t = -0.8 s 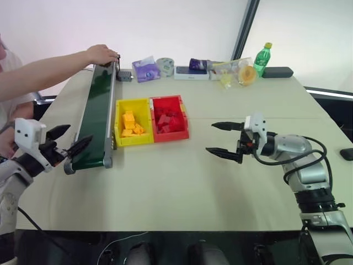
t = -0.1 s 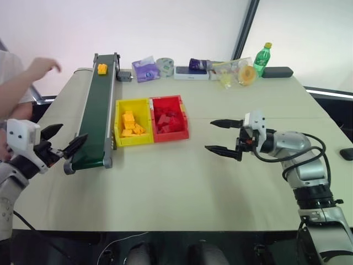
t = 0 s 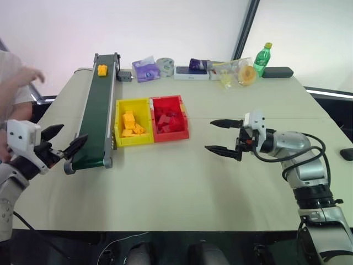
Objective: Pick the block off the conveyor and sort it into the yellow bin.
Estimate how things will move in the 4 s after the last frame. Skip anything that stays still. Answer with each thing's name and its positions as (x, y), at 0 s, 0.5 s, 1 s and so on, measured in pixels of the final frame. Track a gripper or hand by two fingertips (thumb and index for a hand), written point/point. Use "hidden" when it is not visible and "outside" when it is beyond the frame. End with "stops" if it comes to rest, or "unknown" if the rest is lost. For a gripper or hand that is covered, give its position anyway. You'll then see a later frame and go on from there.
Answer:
yellow toy block: (102, 70) (101, 78) (99, 87) (97, 96) (96, 106) (94, 117) (99, 108) (119, 104) (135, 115)
left gripper: (65, 125)/(89, 134) (63, 129)/(88, 137) (63, 127)/(88, 134) (65, 124)/(91, 130) (71, 120)/(98, 124) (78, 116)/(105, 118) (91, 105)/(108, 106) (112, 100)/(128, 101) (110, 101)/(132, 104)
hand on the right: (36, 79)/(43, 82) (31, 112)/(35, 105) (31, 112)/(36, 105) (31, 111)/(36, 105) (31, 110)/(36, 105) (31, 108)/(36, 104) (32, 107)/(37, 104) (33, 104)/(38, 105) (30, 103)/(35, 107)
hand on the left: (12, 152)/(7, 162) (10, 156)/(3, 166) (10, 155)/(4, 165) (10, 155)/(4, 165) (10, 156)/(3, 166) (10, 157)/(2, 168) (11, 156)/(3, 168) (11, 156)/(2, 168) (12, 154)/(4, 165)

